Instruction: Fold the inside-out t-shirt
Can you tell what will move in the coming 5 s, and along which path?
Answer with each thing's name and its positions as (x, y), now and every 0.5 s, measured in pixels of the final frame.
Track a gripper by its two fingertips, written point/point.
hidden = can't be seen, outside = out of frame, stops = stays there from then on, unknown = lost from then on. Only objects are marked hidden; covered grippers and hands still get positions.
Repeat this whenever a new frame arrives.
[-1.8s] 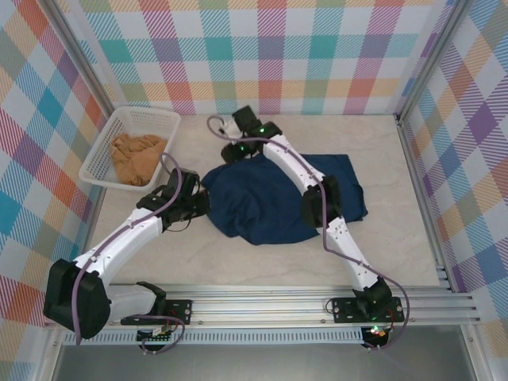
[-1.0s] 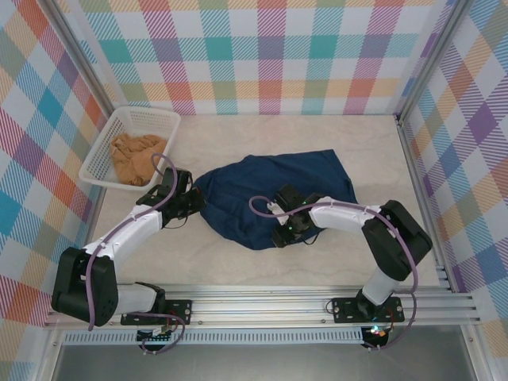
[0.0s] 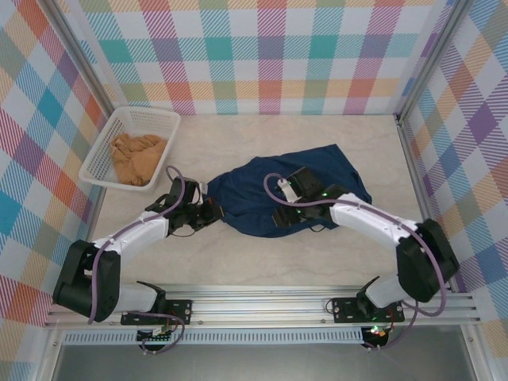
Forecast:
robot's left gripper: (211, 210)/(211, 210) (200, 211)/(200, 211) (208, 205)/(226, 202) (251, 207)/(259, 209) (245, 189)/(245, 189) (245, 198)/(246, 198) (246, 196)/(247, 196) (226, 184)/(229, 183) (236, 207)/(247, 208) (250, 208)/(256, 210) (252, 200)/(252, 200)
robot's right gripper: (283, 216)/(297, 208) (293, 214)/(294, 214) (281, 215)/(282, 215) (284, 211)/(284, 211) (298, 201)/(298, 201) (295, 209)/(302, 207) (275, 223)/(293, 215) (273, 213)/(274, 213) (276, 211)/(276, 211) (276, 211)/(276, 211) (287, 207)/(288, 207)

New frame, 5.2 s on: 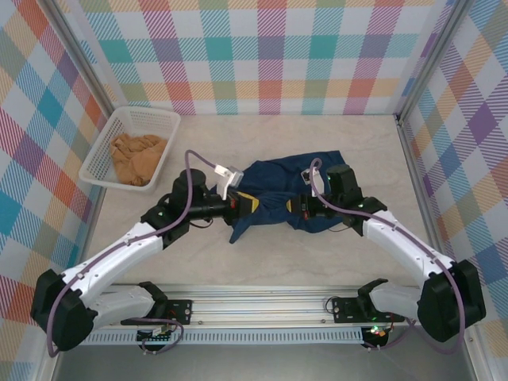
robot's left gripper: (249, 189)/(249, 189) (251, 191)/(251, 191) (251, 192)/(251, 192) (244, 190)/(244, 190) (225, 192)/(230, 192) (231, 200)/(241, 202) (245, 209)/(249, 209) (247, 201)/(250, 202) (244, 192)/(244, 192) (242, 184)/(242, 184) (243, 185)/(243, 185)
robot's right gripper: (292, 203)/(293, 202) (294, 207)/(304, 202) (276, 213)/(284, 206) (273, 206)/(273, 206) (274, 204)/(274, 204) (273, 199)/(273, 199) (274, 199)/(274, 199) (275, 201)/(275, 201) (286, 200)/(286, 200) (278, 211)/(284, 206) (269, 208)/(279, 203)

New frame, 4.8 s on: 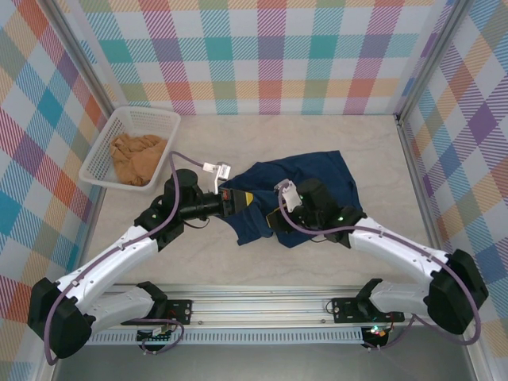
robot's left gripper: (242, 185)/(242, 185) (242, 185)/(243, 185) (218, 183)/(218, 183) (221, 191)/(223, 190) (227, 197)/(242, 197) (240, 199)/(254, 204) (256, 201)/(257, 201) (259, 194)/(259, 194) (258, 194)/(259, 194) (236, 184)/(236, 184) (218, 187)/(232, 185)
robot's right gripper: (272, 214)/(279, 209) (266, 205)/(272, 203) (287, 194)/(287, 194) (275, 201)/(275, 201) (275, 202)/(275, 202) (276, 204)/(276, 204) (280, 206)/(280, 206) (285, 208)/(293, 202) (275, 220)/(285, 211) (281, 205)/(281, 205) (273, 210)/(273, 209)

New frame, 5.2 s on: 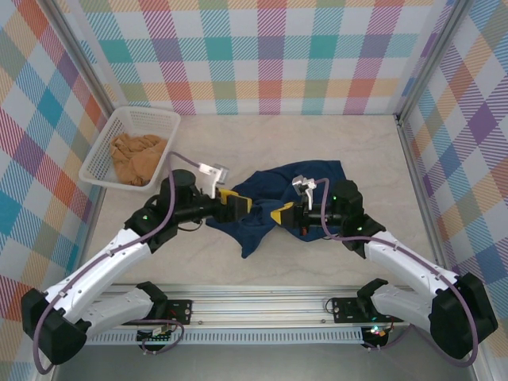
robot's left gripper: (226, 187)/(242, 189) (254, 190)/(257, 191) (259, 187)/(260, 187) (260, 187)/(260, 188) (225, 201)/(243, 208) (220, 201)/(236, 206) (220, 200)/(238, 207) (230, 193)/(240, 196) (240, 189)/(240, 189) (228, 195)/(228, 195) (233, 228)/(233, 228)
robot's right gripper: (273, 209)/(273, 209) (274, 210)/(274, 210) (281, 209)/(292, 198) (272, 201)/(273, 200) (271, 186)/(271, 186) (273, 186)/(273, 186) (278, 187)/(278, 187) (279, 186)/(279, 186) (289, 187)/(289, 187) (297, 195)/(297, 195) (301, 226)/(304, 226)

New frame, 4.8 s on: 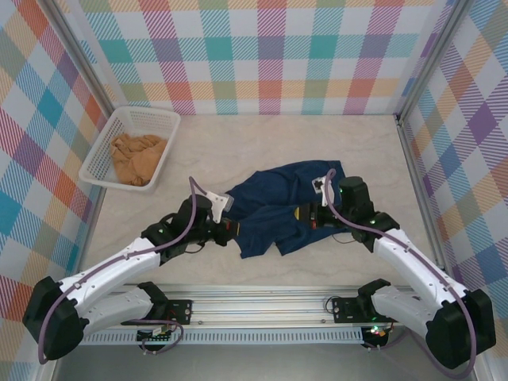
navy blue t-shirt: (283, 208) (283, 213) (282, 214) (281, 208) (283, 171) (288, 173) (291, 184) (286, 186) (277, 193) (269, 209) (272, 205)
robot's left gripper: (227, 215)/(227, 216) (216, 218)/(234, 218) (198, 192)/(216, 185) (206, 192)/(208, 192) (206, 122)/(206, 122) (212, 175)/(218, 173) (255, 166)/(269, 166) (258, 172)/(258, 172) (216, 192)/(217, 191) (193, 218)/(193, 218) (212, 197)/(212, 197)
robot's right gripper: (300, 210)/(300, 209) (311, 216)/(324, 215) (279, 173)/(297, 170) (279, 171)/(280, 170) (295, 112)/(295, 112) (308, 229)/(320, 227) (296, 198)/(311, 198) (312, 186)/(313, 186) (310, 176)/(311, 176) (331, 202)/(331, 202) (332, 173)/(334, 174)

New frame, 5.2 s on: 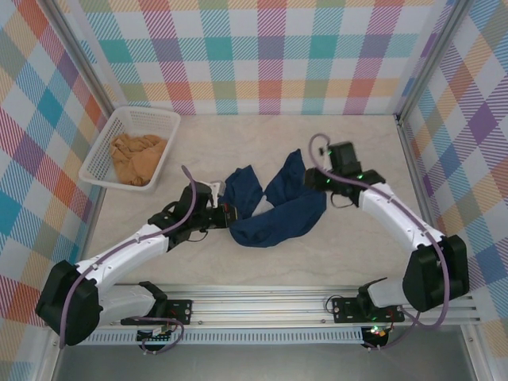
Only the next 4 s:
robot's left gripper: (224, 204)/(224, 204) (227, 204)/(227, 204) (215, 209)/(218, 208) (203, 213)/(222, 212) (228, 216)/(242, 222) (239, 219)/(241, 221) (249, 199)/(249, 199) (253, 200)/(254, 200) (253, 198)/(253, 198)
robot's right gripper: (312, 178)/(325, 177) (270, 226)/(283, 220) (285, 223)/(285, 223) (271, 231)/(282, 228) (275, 231)/(275, 231) (281, 226)/(281, 226) (293, 218)/(293, 218) (280, 220)/(290, 211) (270, 215)/(270, 215)

